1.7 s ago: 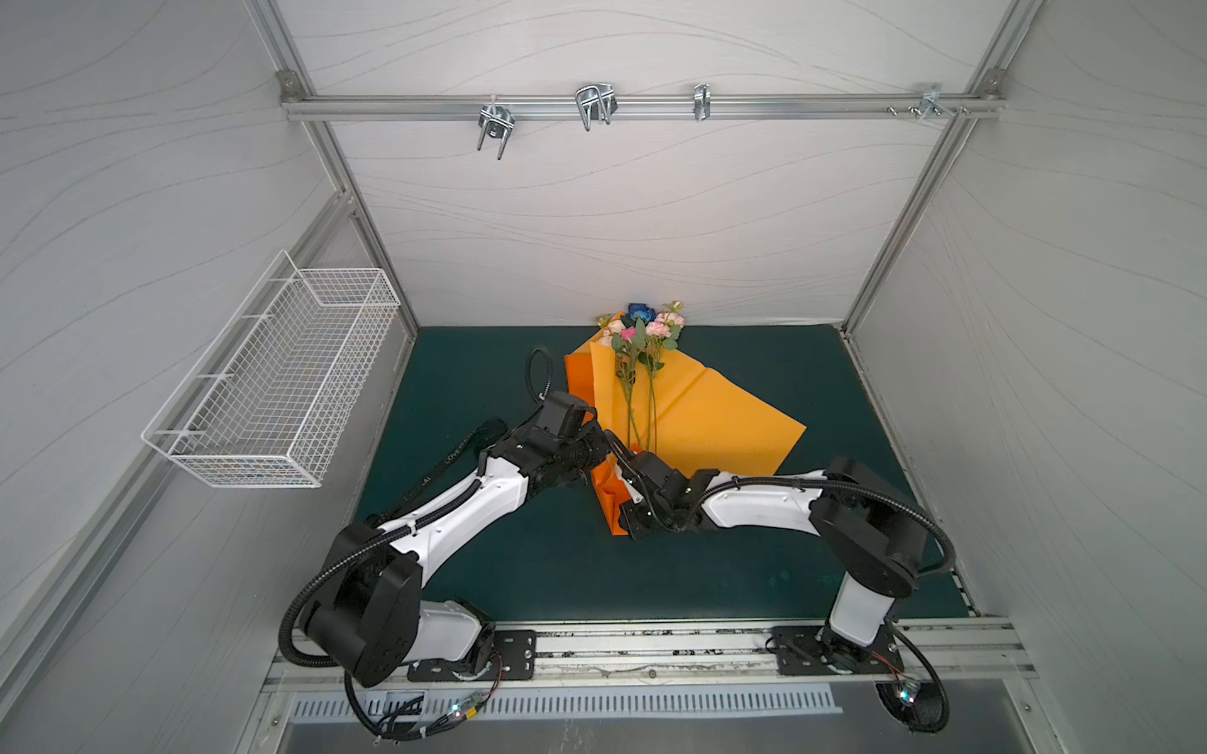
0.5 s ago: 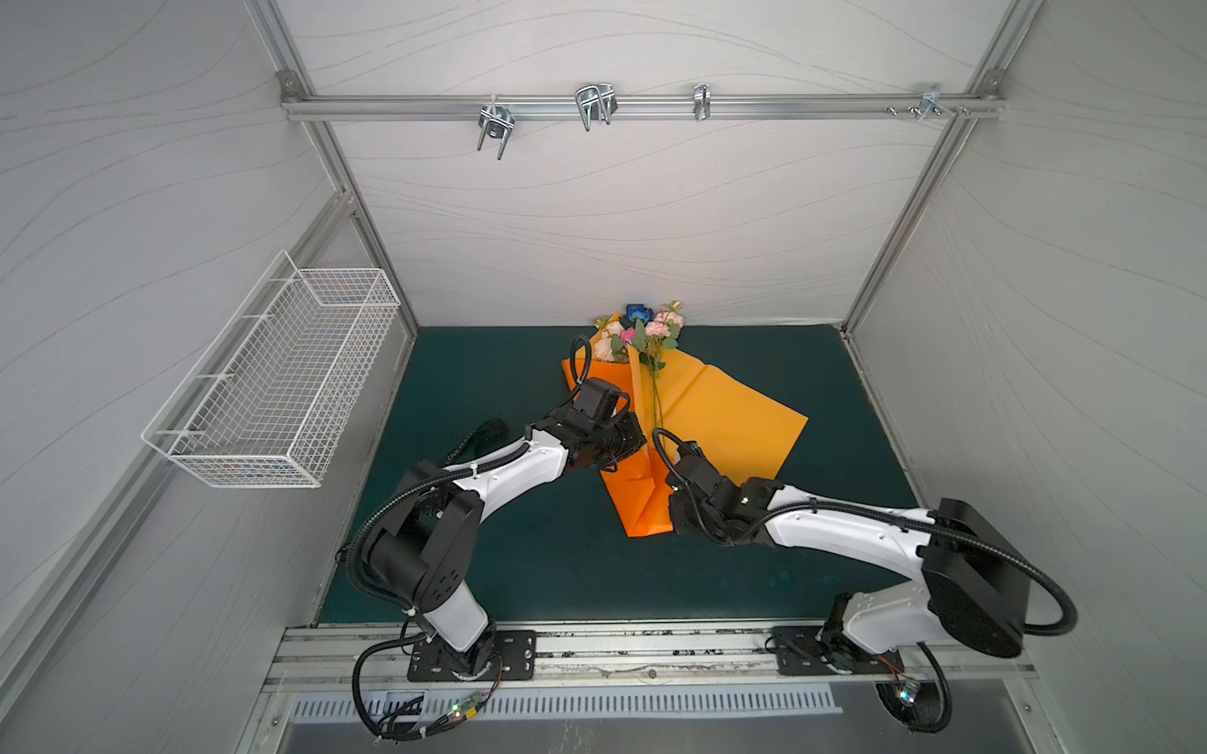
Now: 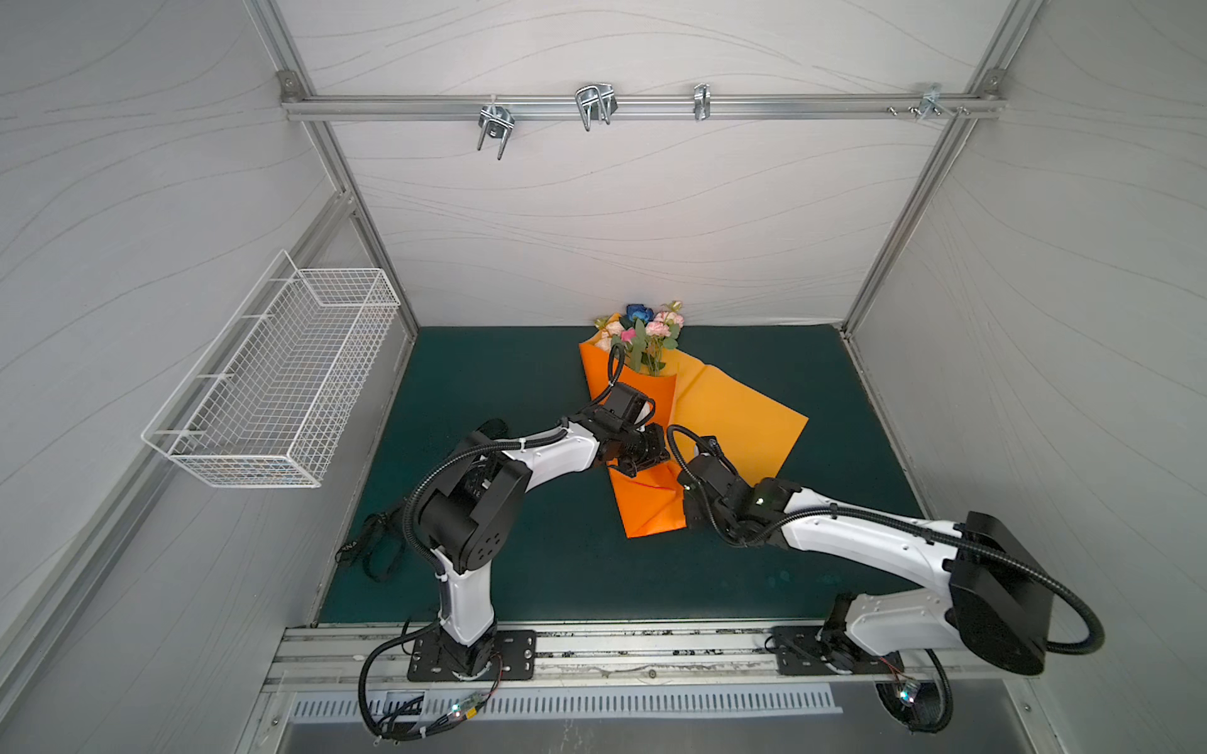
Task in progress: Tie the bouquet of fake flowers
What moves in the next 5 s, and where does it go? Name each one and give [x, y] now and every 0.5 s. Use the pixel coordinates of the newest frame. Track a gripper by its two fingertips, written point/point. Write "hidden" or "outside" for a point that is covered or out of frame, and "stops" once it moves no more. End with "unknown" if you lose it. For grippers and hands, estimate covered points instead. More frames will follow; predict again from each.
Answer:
robot's left gripper: [670, 457]/[670, 457] [672, 472]/[676, 470] [673, 474]/[685, 469] [678, 469]/[686, 465] [681, 467]/[687, 464] [684, 470]/[689, 468] [680, 473]/[685, 472] [674, 472]/[683, 470] [625, 425]/[650, 422] [592, 452]/[603, 449] [598, 448]/[605, 447]
robot's right gripper: [690, 499]/[703, 498] [691, 498]/[703, 497] [679, 501]/[696, 499] [674, 496]/[692, 494] [674, 494]/[694, 493] [671, 492]/[689, 496] [667, 496]/[680, 499] [668, 498]/[669, 498] [665, 500]/[671, 501] stops

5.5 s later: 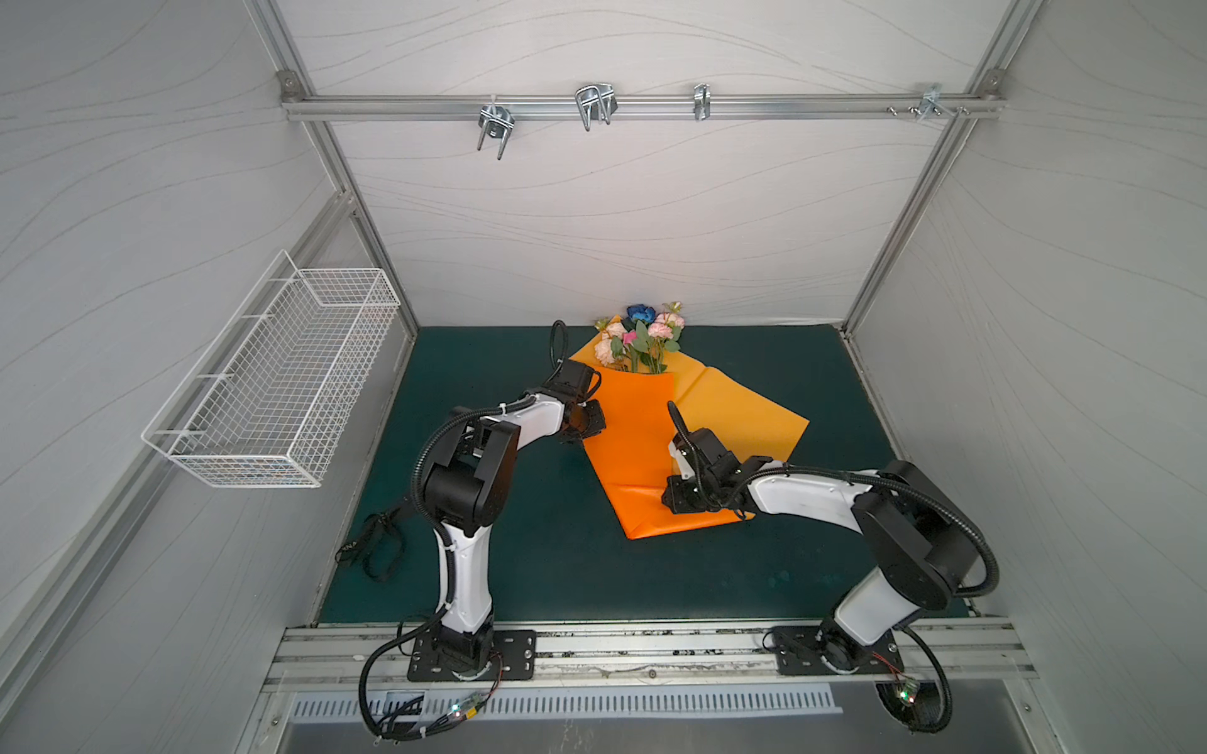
robot's left gripper: [588, 428]/[595, 425] [567, 393]/[574, 389] [598, 420]/[606, 417] [628, 488]/[630, 487] [629, 488]/[631, 488] [629, 488]/[631, 488] [629, 489]/[631, 488] [630, 485]/[632, 485] [637, 486]/[639, 486] [633, 502]/[633, 502] [630, 513]/[631, 513]
robot's right gripper: [661, 501]/[669, 501] [662, 501]/[670, 501] [663, 502]/[671, 502] [665, 497]/[679, 497] [679, 434]/[696, 441] [665, 404]/[679, 411] [669, 396]/[669, 396] [681, 403]/[682, 404] [687, 408]/[688, 408] [693, 414]/[694, 415] [697, 418]/[698, 418]

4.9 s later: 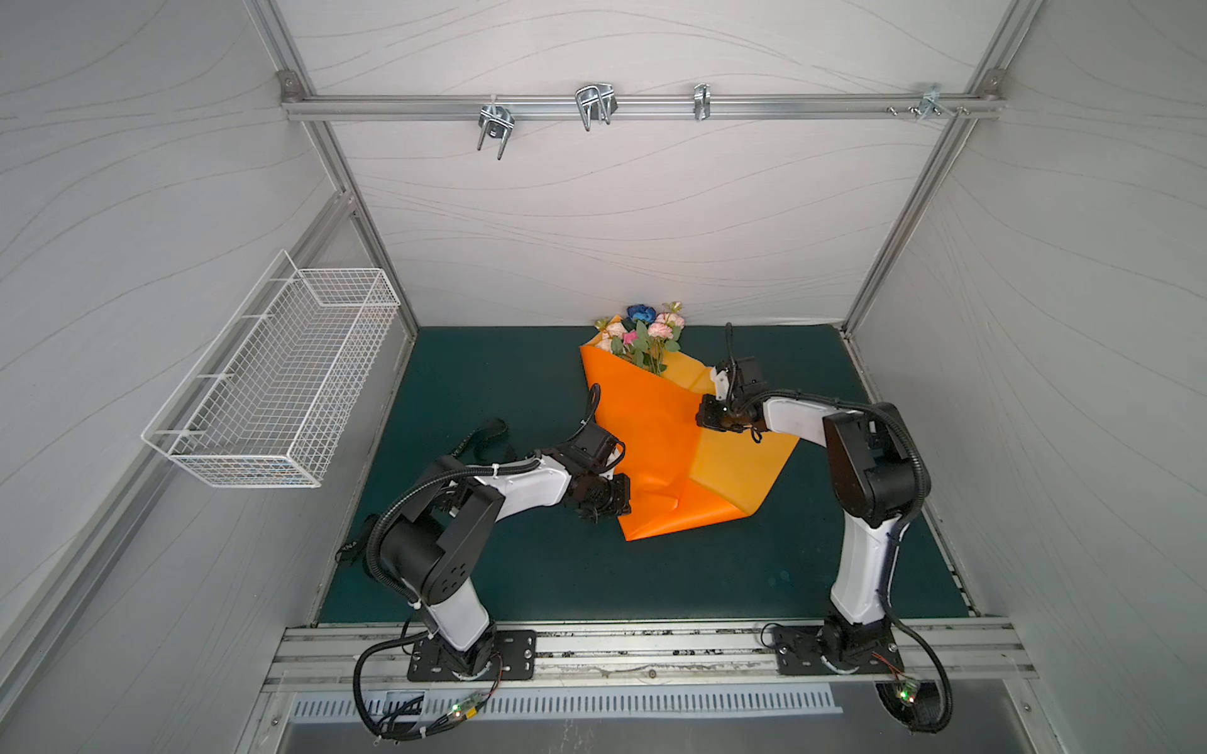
robot's left gripper: [630, 511]/[631, 511] [631, 513]/[632, 513] [631, 513]/[632, 512] [631, 512]/[632, 512] [619, 467]/[619, 467] [608, 450]/[608, 450] [592, 422]/[592, 422] [595, 398]/[595, 398] [586, 377]/[587, 376] [578, 375]/[578, 374] [578, 388]/[578, 388]
robot's right gripper: [697, 417]/[698, 417] [704, 412]/[716, 414] [656, 481]/[659, 480] [641, 509]/[644, 508] [640, 511]/[642, 511] [639, 513]/[641, 513] stops

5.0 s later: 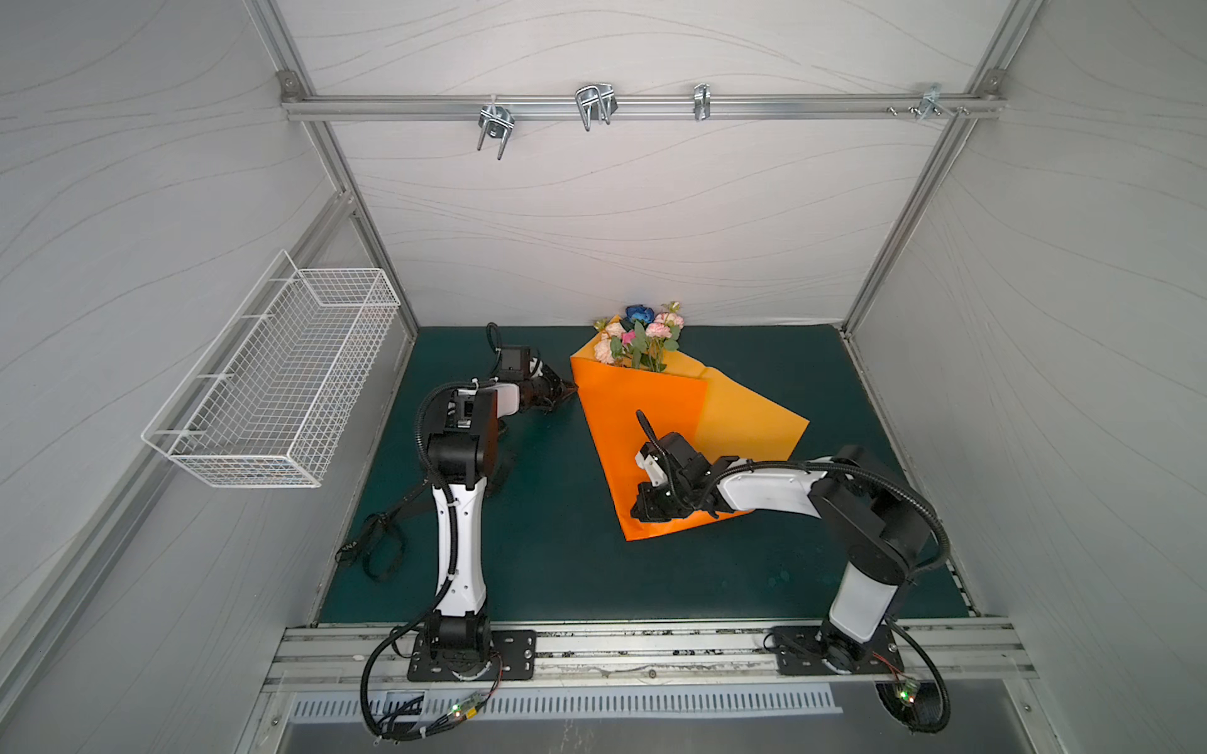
robot's left gripper: [578, 388]/[578, 388] [581, 383]/[581, 383] [574, 369]/[574, 369] [561, 389]/[562, 386] [616, 460]/[616, 460] [651, 501]/[651, 500] [654, 502]/[655, 502] [670, 479]/[670, 478] [673, 486]/[673, 486] stops
robot's right gripper: [632, 515]/[633, 515] [632, 515]/[633, 515] [632, 515]/[633, 515] [633, 512]/[638, 511] [642, 489]/[649, 488] [708, 523]/[735, 530] [707, 512]/[736, 530] [716, 487]/[744, 506] [732, 466]/[756, 484] [745, 457]/[747, 459] [723, 421]/[723, 421]

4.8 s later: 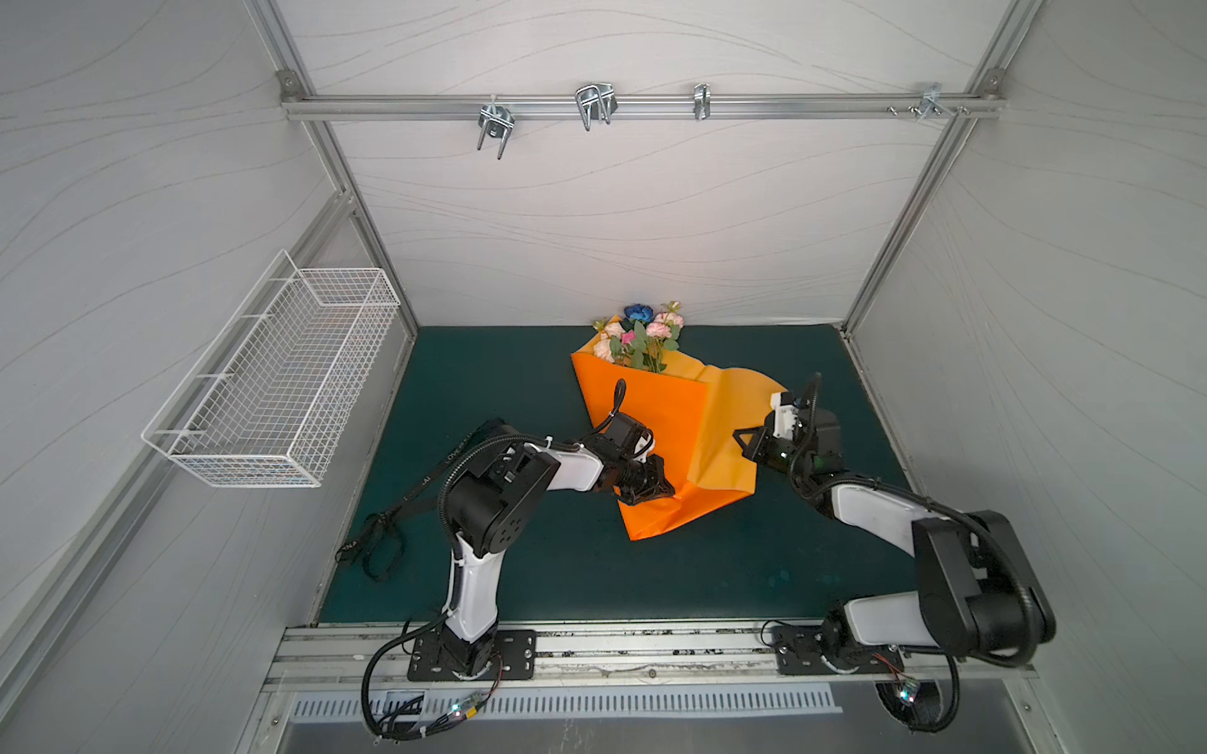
orange wrapping paper: [675, 432] [658, 428] [666, 430] [665, 431] [644, 430] stops
robot's left gripper: [674, 493]/[675, 493] [678, 494]/[678, 494] [685, 501]/[685, 501] [684, 510]/[684, 510] [678, 502]/[678, 502] [616, 457]/[617, 456] [571, 437]/[582, 424] [564, 375]/[580, 357] [576, 381]/[591, 367] [584, 386]/[584, 386] [581, 390]/[581, 390]
robot's right gripper: [734, 435]/[734, 435] [701, 415]/[702, 415] [716, 430]/[720, 431] [726, 434]/[727, 434] [680, 419]/[681, 419] [652, 426]/[653, 426] [623, 446]/[624, 445] [625, 447]/[626, 447] [621, 446]/[622, 445] [617, 460]/[632, 448] [630, 458]/[652, 446]

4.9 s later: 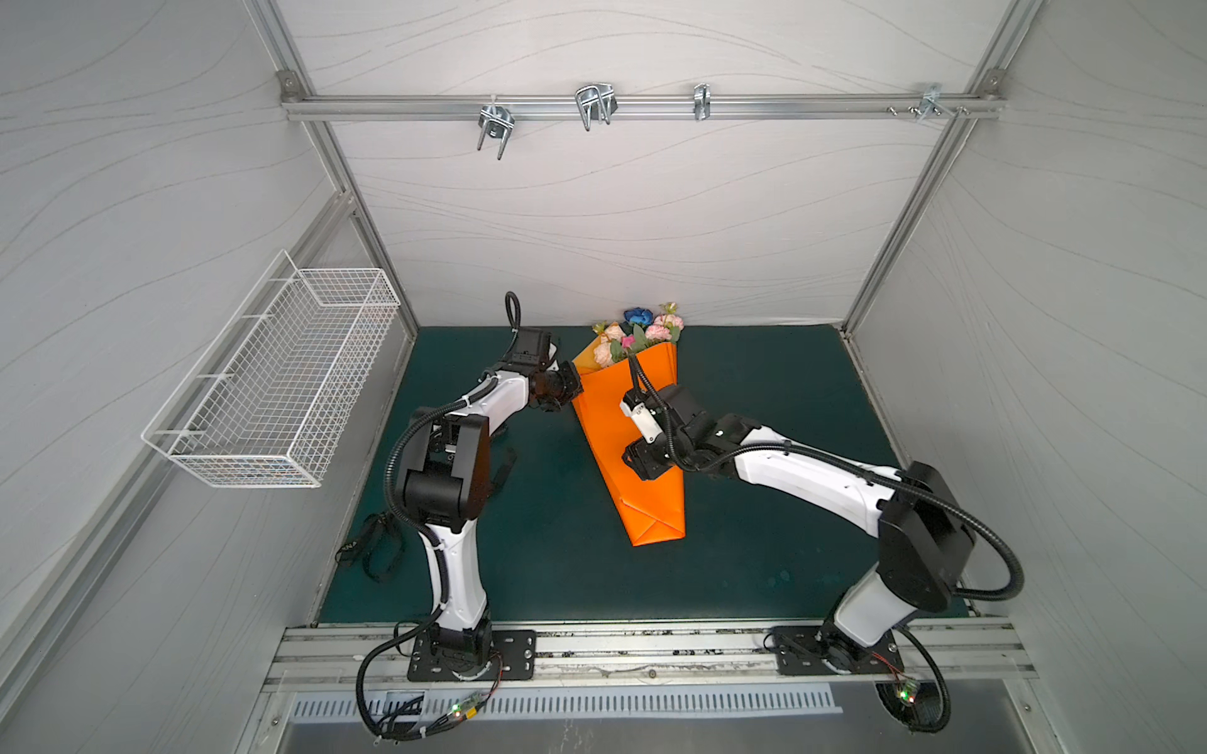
robot's left gripper: [581, 389]/[582, 389] [580, 394]/[580, 394] [576, 398]/[576, 398] [558, 405]/[575, 395] [610, 466]/[619, 461] [631, 498]/[633, 497] [636, 498]/[636, 498] [638, 497]/[639, 497] [639, 497]/[639, 497] stops
robot's right gripper: [625, 458]/[647, 444] [637, 482]/[648, 478] [636, 504]/[646, 502] [639, 509]/[648, 508] [639, 509]/[648, 508] [639, 509]/[648, 508] [648, 479]/[656, 481] [669, 428]/[675, 433] [669, 399]/[676, 404] [682, 360]/[688, 366] [689, 374]/[705, 388]

